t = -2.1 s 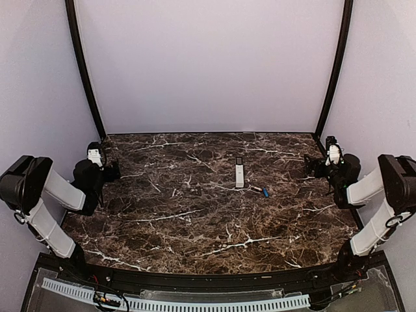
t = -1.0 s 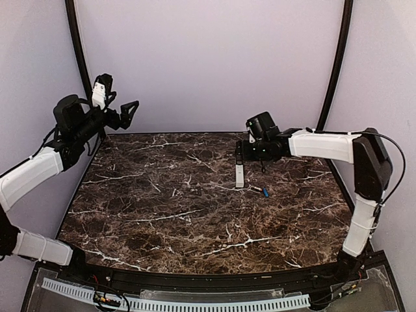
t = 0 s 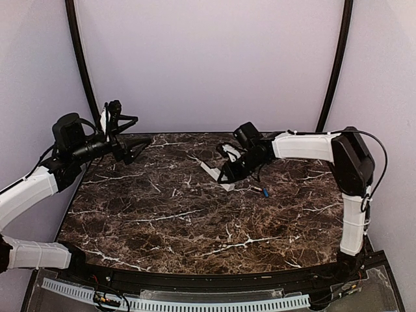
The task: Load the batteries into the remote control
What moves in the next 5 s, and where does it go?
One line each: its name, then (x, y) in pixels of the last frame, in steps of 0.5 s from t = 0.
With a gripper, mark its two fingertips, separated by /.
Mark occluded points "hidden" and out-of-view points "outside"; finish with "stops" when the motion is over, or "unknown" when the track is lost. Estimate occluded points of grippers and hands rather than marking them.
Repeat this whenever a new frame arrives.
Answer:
white remote control: (217, 176) (198, 148) (186, 140) (183, 139) (183, 136) (181, 137) (181, 143) (181, 150) (180, 152) (179, 147) (179, 148)
flat white battery cover: (216, 177) (197, 148) (186, 141) (182, 140) (182, 137) (181, 138) (180, 144) (181, 151) (180, 152) (179, 147) (179, 148)
robot's left gripper: (138, 120)/(151, 141) (161, 115)/(165, 133) (175, 124)/(177, 131) (175, 122)/(177, 125) (171, 121)/(174, 121) (171, 122)/(174, 122) (160, 115)/(166, 133) (173, 134)/(174, 145) (173, 135)/(174, 139) (170, 129)/(172, 130) (167, 125)/(174, 136)
robot's right gripper: (219, 181)/(223, 180) (202, 160)/(201, 157) (191, 157)/(190, 153) (188, 155)/(190, 142) (175, 154)/(187, 135) (180, 143)/(185, 137) (189, 147)/(191, 141) (186, 168)/(185, 163) (185, 166)/(186, 151) (177, 157)/(185, 143) (180, 155)/(185, 147)

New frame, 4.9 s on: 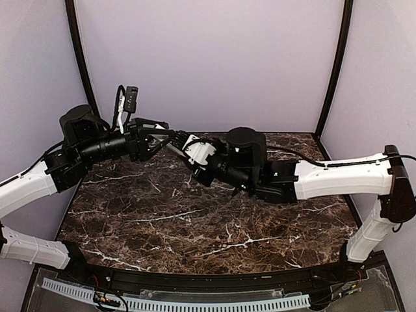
white remote control: (178, 148) (183, 145) (182, 146) (180, 141) (178, 133) (179, 123) (180, 121) (181, 120) (171, 114) (159, 103) (163, 106)
flat white battery cover: (178, 148) (184, 144) (183, 145) (181, 140) (180, 130) (181, 121) (181, 119) (182, 117) (173, 111) (161, 100) (164, 103)
robot's left gripper: (168, 126)/(174, 134) (159, 128)/(159, 158) (179, 142)/(176, 161) (181, 144)/(181, 152) (176, 127)/(177, 132) (176, 117)/(176, 118) (177, 115)/(177, 116) (176, 114)/(175, 114) (161, 104)/(159, 104) (156, 99)/(154, 100) (161, 105)/(159, 105)
robot's right gripper: (180, 155)/(185, 146) (188, 158)/(188, 150) (181, 167)/(181, 158) (180, 170)/(180, 161) (200, 181)/(206, 141) (188, 163)/(202, 123) (186, 146)/(194, 124) (190, 134)/(194, 123) (200, 144)/(206, 129) (197, 157)/(213, 114) (171, 141)/(180, 105)

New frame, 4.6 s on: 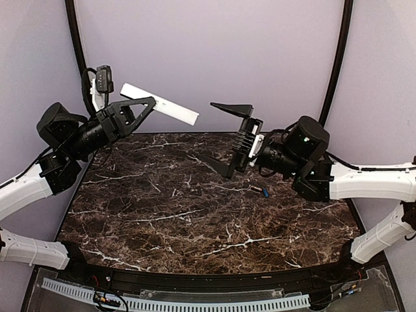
white remote control: (160, 104) (164, 106) (167, 111) (159, 106) (157, 105) (157, 107) (157, 107) (157, 110) (158, 116) (159, 119) (153, 119)
flat white battery cover: (161, 101) (165, 103) (169, 108) (161, 102) (159, 100) (159, 101) (159, 101) (160, 101) (162, 103) (171, 98) (198, 119)
robot's left gripper: (156, 100)/(154, 101) (161, 105)/(159, 105) (161, 107)/(160, 107) (155, 104)/(154, 104) (151, 101)/(150, 102) (152, 102)/(150, 103) (152, 103)/(151, 103) (152, 105)/(151, 106) (155, 111)/(155, 113) (156, 114)/(156, 117) (149, 113)/(149, 117)
robot's right gripper: (193, 151)/(210, 106) (169, 139)/(175, 109) (174, 123)/(178, 112) (179, 147)/(190, 110) (204, 121)/(212, 103) (198, 118)/(201, 108) (193, 118)/(195, 113) (193, 117)/(193, 117) (196, 113)/(196, 113) (204, 104)/(204, 104) (221, 121)/(221, 121)

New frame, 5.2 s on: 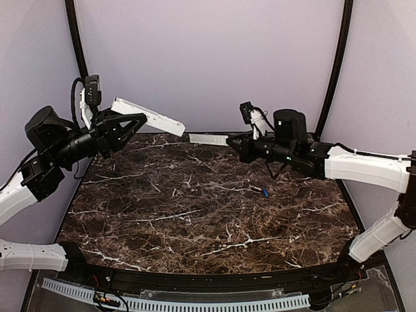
white remote control: (148, 117) (149, 120) (149, 122) (151, 132) (149, 152) (151, 155) (160, 162) (188, 206) (197, 231) (198, 236) (199, 236)
flat white battery cover: (210, 140) (210, 169) (210, 195) (210, 196) (210, 196) (210, 196) (210, 196) (210, 196) (210, 196) (210, 196) hidden
robot's left gripper: (144, 112)/(145, 116) (145, 115)/(146, 120) (145, 117)/(147, 122) (148, 127)/(149, 134) (148, 150)/(147, 162) (150, 150)/(149, 162) (152, 143)/(151, 163) (136, 112)/(148, 133) (135, 115)/(153, 130) stops
robot's right gripper: (227, 141)/(227, 141) (227, 186)/(227, 186) (226, 192)/(231, 194) (211, 163)/(220, 153) (176, 157)/(175, 126) (163, 170)/(163, 150) (164, 169)/(164, 159) (202, 217)/(204, 210) (206, 240)/(207, 233) (208, 243)/(208, 232) (204, 226)/(207, 211)

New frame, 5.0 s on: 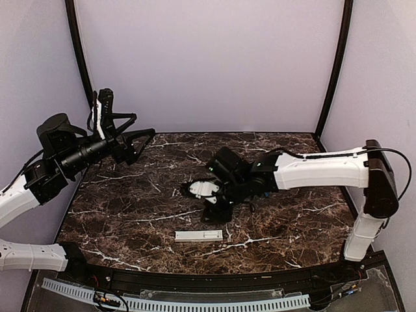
blue battery: (265, 192) (265, 192) (265, 192) (266, 192) (263, 191) (241, 185) (220, 179) (201, 207) (208, 226) (210, 231) (210, 232)
robot's left gripper: (136, 116)/(154, 131) (144, 137)/(164, 149) (145, 143)/(164, 156) (144, 144)/(163, 157) (143, 143)/(163, 156) (143, 142)/(162, 155) (147, 146)/(163, 164) (160, 165)/(170, 190) (154, 157)/(168, 181) stops
robot's right gripper: (203, 220)/(207, 205) (266, 176)/(272, 175) (265, 191)/(270, 190) (267, 191)/(268, 191) (267, 191)/(268, 191) (253, 161)/(254, 160) (215, 167)/(215, 166) (201, 205)/(201, 204) (207, 230)/(207, 229) (210, 231)/(210, 230) (209, 233)/(209, 231)

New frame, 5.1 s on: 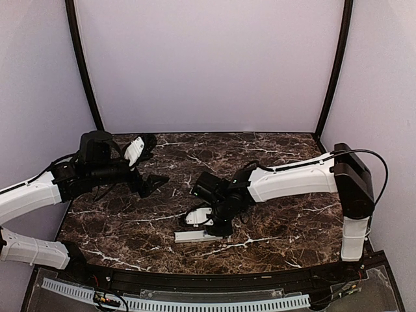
copper and black battery: hidden hidden hidden hidden (256, 189) hidden hidden hidden (234, 149) (240, 139) (247, 140)
robot's left gripper: (153, 156)/(168, 179) (154, 157)/(168, 180) (154, 157)/(168, 180) (154, 156)/(168, 180) (153, 156)/(168, 179) (153, 155)/(167, 179) (154, 156)/(168, 179) (154, 156)/(168, 180) (157, 160)/(170, 184) (181, 206)/(181, 234) (186, 227)/(184, 253)
robot's right gripper: (210, 234)/(209, 229) (207, 231)/(207, 227) (207, 232)/(207, 231) (209, 231)/(208, 230) (218, 198)/(220, 190) (251, 190)/(258, 183) (254, 189)/(254, 189) (243, 180)/(244, 180) (230, 146)/(230, 146) (238, 139)/(238, 139) (245, 142)/(245, 141)

